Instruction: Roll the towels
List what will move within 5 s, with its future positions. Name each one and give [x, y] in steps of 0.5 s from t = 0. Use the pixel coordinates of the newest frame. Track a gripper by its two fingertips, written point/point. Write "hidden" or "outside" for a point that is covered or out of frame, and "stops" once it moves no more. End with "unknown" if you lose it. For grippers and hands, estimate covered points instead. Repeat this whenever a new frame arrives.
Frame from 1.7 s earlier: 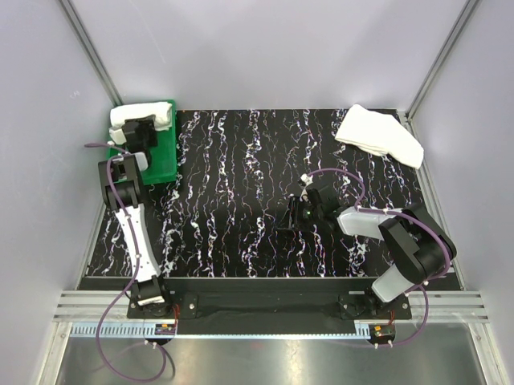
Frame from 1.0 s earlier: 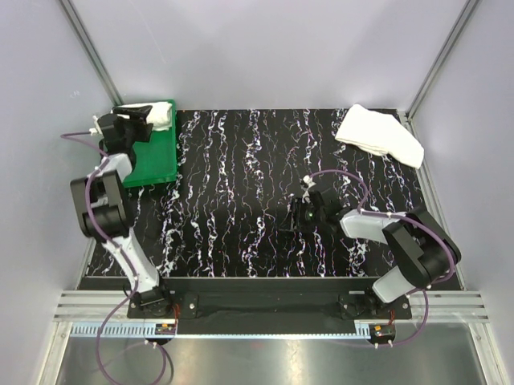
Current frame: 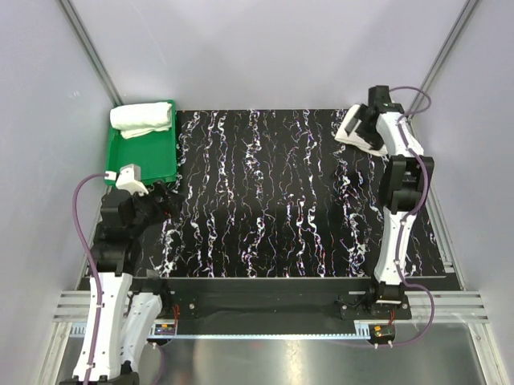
white towel with label: [377, 135] [377, 135] [377, 135] [377, 135] [377, 135] [375, 133] [321, 191] [295, 221] stops
robot's left gripper: [160, 203]/[183, 196] [165, 204]/[188, 198] [168, 205]/[191, 199] [170, 206]/[192, 200] [171, 207]/[193, 201] [171, 207]/[193, 201] [169, 206]/[192, 200] [173, 209]/[197, 203] [209, 253]/[231, 248] [218, 251]/[237, 245] [227, 247]/[234, 245]
robot's right gripper: [350, 134]/[370, 147] [399, 168]/[411, 188] [407, 158]/[416, 177] [410, 151]/[422, 166] [411, 150]/[416, 155] [405, 144]/[405, 144] [318, 147]/[345, 144] [316, 183]/[341, 186] [298, 212]/[322, 215] [300, 217]/[323, 219] [299, 217]/[323, 220]

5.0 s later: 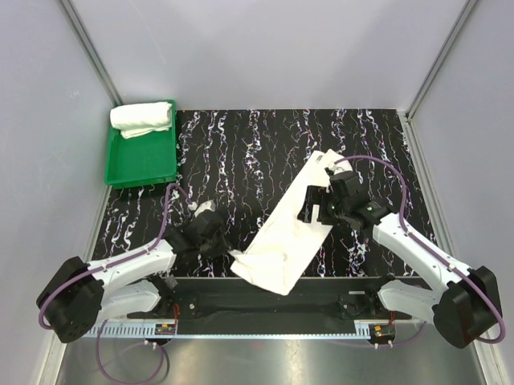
robot's left gripper: [231, 248]/[232, 247] [225, 241]/[225, 241] [218, 251]/[218, 251] stops
robot's right gripper: [298, 216]/[322, 219] [293, 198]/[307, 199] [282, 206]/[294, 205] [285, 213]/[292, 212] [290, 211]/[290, 211] [278, 208]/[300, 206] [287, 219]/[292, 219] [296, 220]/[296, 220] [313, 161]/[336, 165] [324, 148]/[343, 150] [334, 161]/[335, 161]

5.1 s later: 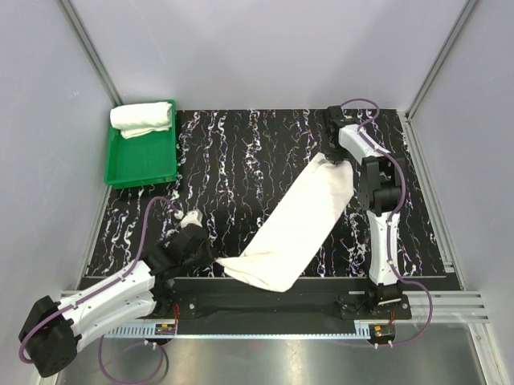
white towel with label: [295, 225] [295, 225] [291, 212] [283, 218] [285, 221] [286, 221] [286, 221] [283, 212] [275, 187] [280, 191] [285, 250]
robot's left gripper: [217, 254]/[217, 254] [216, 251]/[216, 251] [197, 202]/[197, 202] [168, 193]/[169, 192] [172, 194]/[172, 194] [181, 200]/[181, 200] [186, 201]/[186, 201] [187, 201]/[187, 201] [181, 188]/[181, 188] [160, 190]/[160, 190] [127, 197]/[127, 197]
robot's right gripper: [335, 163]/[336, 163] [347, 145]/[347, 145] [407, 177]/[407, 177] [395, 211]/[395, 211] [374, 203]/[386, 223] [348, 171]/[363, 184] [332, 172]/[351, 180] [343, 177]/[343, 177] [362, 157]/[362, 157] [433, 172]/[433, 172] [457, 177]/[457, 177]

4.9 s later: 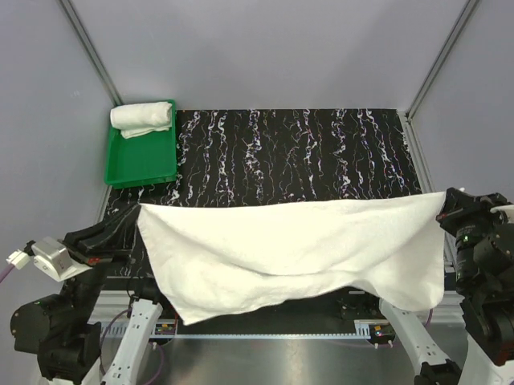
white towel with label: [286, 253] [281, 224] [284, 241] [294, 220] [292, 200] [292, 189] stops
robot's left gripper: [136, 200]/[136, 200] [104, 206]/[104, 206] [151, 190]/[151, 190] [201, 161]/[201, 161] [211, 140]/[211, 140] [199, 131]/[209, 130] [173, 128]/[198, 121] [182, 227]/[201, 215] [185, 234]/[202, 222] [197, 227]/[200, 225] [201, 223]/[201, 223]
robot's right gripper: [451, 185]/[451, 185] [492, 199]/[492, 199] [437, 183]/[437, 183] [398, 161]/[398, 161] [379, 145]/[379, 145] [370, 130]/[391, 141] [389, 139]/[413, 156] [366, 181]/[386, 200] [364, 184]/[384, 203] [367, 187]/[387, 206] [391, 210]/[402, 230]

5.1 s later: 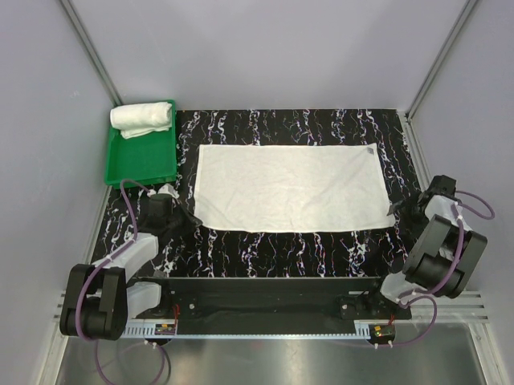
white towel with label: [292, 188] [292, 188] [292, 189] [292, 190] [292, 190] [291, 185] [290, 180] [288, 178] stops
robot's left gripper: [201, 222]/[201, 222] [203, 218]/[203, 218] [204, 219]/[204, 219] [197, 214]/[197, 214] [192, 208]/[192, 208] [195, 180]/[195, 180] [199, 166]/[199, 166] [195, 157]/[195, 157] [196, 159]/[196, 159] [193, 159]/[201, 153] [183, 156]/[202, 142]
robot's right gripper: [389, 214]/[399, 232] [392, 215]/[396, 222] [392, 218]/[392, 218] [396, 209]/[396, 209] [397, 210]/[397, 210] [393, 190]/[393, 190] [387, 172]/[387, 172] [386, 165]/[386, 165] [382, 163]/[382, 163] [378, 155]/[383, 165] [383, 155]/[393, 173]

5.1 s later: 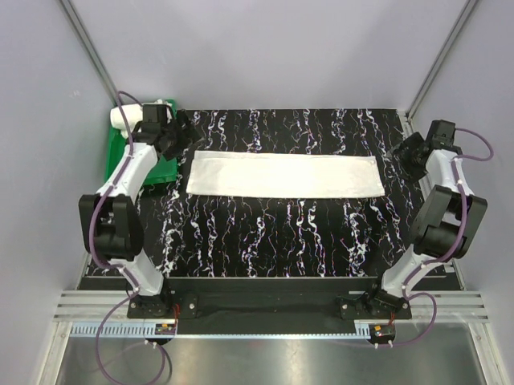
white towel with label: [285, 176] [285, 176] [285, 176] [285, 176] [286, 176] [286, 176] [286, 176] [274, 176] [258, 176] [250, 176] [249, 176]
robot's left gripper: [183, 152]/[204, 138] [230, 176]/[254, 170] [223, 178]/[248, 175] [189, 165]/[216, 163] [184, 175]/[210, 173] [186, 180]/[212, 178] [187, 181]/[213, 179] [184, 182]/[210, 179] [178, 184]/[202, 178] [174, 184]/[198, 176] [169, 184]/[193, 175]
robot's right gripper: [386, 157]/[398, 175] [384, 185]/[393, 199] [380, 191]/[385, 201] [379, 192]/[384, 200] [381, 195]/[381, 195] [400, 189]/[400, 189] [361, 147]/[361, 147] [295, 135]/[295, 135] [239, 143]/[239, 143] [214, 155]/[214, 155] [196, 202]/[211, 202]

